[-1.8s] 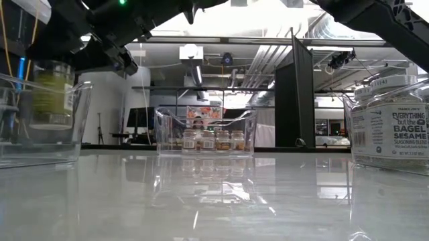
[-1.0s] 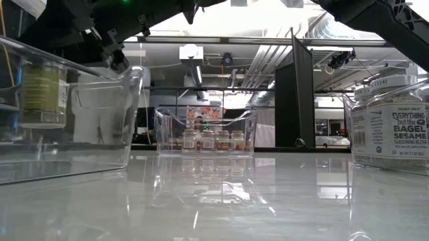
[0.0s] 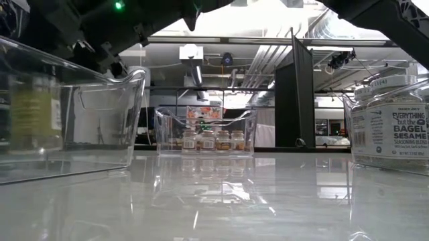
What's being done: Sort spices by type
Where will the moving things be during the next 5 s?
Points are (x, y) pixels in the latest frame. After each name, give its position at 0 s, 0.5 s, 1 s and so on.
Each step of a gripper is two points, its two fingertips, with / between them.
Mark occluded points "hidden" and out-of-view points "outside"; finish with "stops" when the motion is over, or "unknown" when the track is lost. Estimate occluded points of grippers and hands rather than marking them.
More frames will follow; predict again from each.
green-labelled spice jar with black lid: (35, 106) (13, 111) (12, 112) (12, 112) (4, 113) stops
clear plastic bin: (60, 115) (60, 115) (60, 115) (60, 115) (51, 118) (47, 119) stops
robot's left gripper: outside outside outside outside outside outside (34, 61)/(34, 61) (62, 49)/(62, 49) outside outside outside
robot's right gripper: (5, 61)/(38, 78) (1, 20)/(44, 49) outside/(141, 18) (161, 92)/(162, 92) (135, 83)/(135, 84) (109, 65)/(109, 65) (134, 79)/(134, 79) (165, 66)/(165, 66) (287, 24)/(286, 28) outside outside

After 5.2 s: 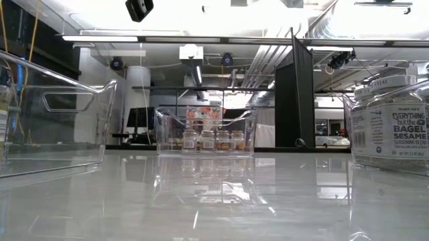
oregano jar with blue tape: hidden hidden hidden hidden (210, 37) (130, 58) (56, 88) (20, 141) (24, 141) (21, 142) (20, 142)
robot's left gripper: outside outside outside outside outside outside outside outside (96, 18)/(96, 18) (47, 73)/(47, 73) (61, 95)/(62, 91)
robot's right gripper: outside outside outside outside outside (101, 2)/(96, 9) (107, 17)/(102, 28) (137, 30)/(133, 41) (246, 11)/(239, 25) (321, 35)/(325, 48) (317, 45)/(322, 60)

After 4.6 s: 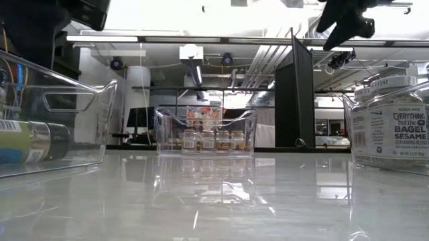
oregano jar with blue tape: (20, 142) (20, 142) (19, 142) (19, 142) (18, 142) (25, 121) (36, 96) (23, 113) (10, 130) (2, 141) (0, 141)
robot's left gripper: (47, 80)/(47, 80) (62, 96)/(64, 90) (38, 116)/(45, 107) (36, 138)/(48, 137) (36, 144)/(45, 145) (36, 139)/(42, 139) (107, 59)/(115, 49) (109, 19)/(112, 12) (82, 15)/(82, 8) outside outside
robot's right gripper: (320, 35)/(326, 50) (316, 46)/(321, 61) (314, 48)/(318, 60) (310, 45)/(314, 58) (308, 45)/(313, 57) (306, 46)/(312, 57) (306, 45)/(311, 57) (300, 39)/(306, 52) (290, 37)/(298, 51) (283, 61)/(290, 73) (288, 70)/(291, 81)

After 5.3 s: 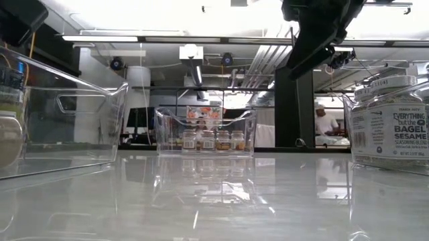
oregano jar with blue tape: (1, 141) (1, 138) (0, 133) hidden (29, 27) (41, 53) (54, 79) (58, 94) (57, 102) (56, 110) (56, 111)
robot's left gripper: outside outside outside outside outside outside (28, 66)/(26, 47) (51, 87)/(52, 75) (84, 81)/(88, 70) (82, 60)/(85, 48) (19, 47)/(18, 40)
robot's right gripper: (289, 70)/(291, 81) (288, 71)/(290, 81) (288, 71)/(290, 81) (235, 3)/(238, 26) outside (57, 10)/(57, 10) (73, 54)/(73, 54) (73, 84)/(73, 85) (72, 89)/(72, 89) (91, 82)/(91, 82) (113, 49)/(113, 49)

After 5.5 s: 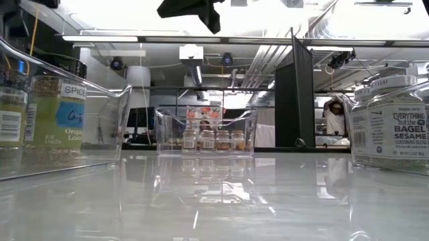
oregano jar with blue tape: (56, 111) (56, 111) (56, 111) (56, 111) (55, 112) (52, 115) (50, 117) stops
robot's left gripper: outside (5, 66)/(5, 66) (28, 2)/(28, 2) (84, 8)/(84, 8) (75, 62)/(75, 62) (68, 81)/(68, 81) (57, 87)/(57, 87) outside (120, 26)/(120, 26) (112, 62)/(112, 62) (116, 50)/(116, 50)
robot's right gripper: (160, 14)/(160, 14) (162, 11)/(162, 11) outside outside (169, 3)/(169, 3) (168, 5)/(168, 5) (168, 5)/(168, 5) outside (249, 7)/(249, 7) outside outside

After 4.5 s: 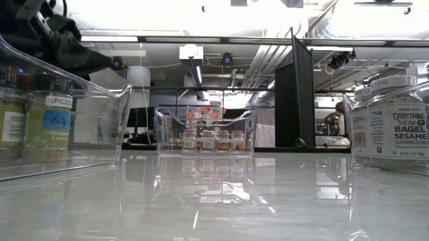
robot's left gripper: (112, 62)/(112, 62) (116, 50)/(116, 50) (116, 51)/(116, 51) (116, 51)/(116, 51) (116, 51)/(116, 51) (116, 51)/(116, 51) (116, 51)/(116, 51) (106, 33)/(106, 33) stops
robot's right gripper: outside outside (301, 42)/(301, 42) (324, 49)/(324, 49) (323, 72)/(323, 72) (327, 80)/(327, 80) (330, 97)/(330, 97) (334, 98)/(334, 98) (336, 47)/(336, 47) (336, 57)/(336, 58) (336, 63)/(336, 63)

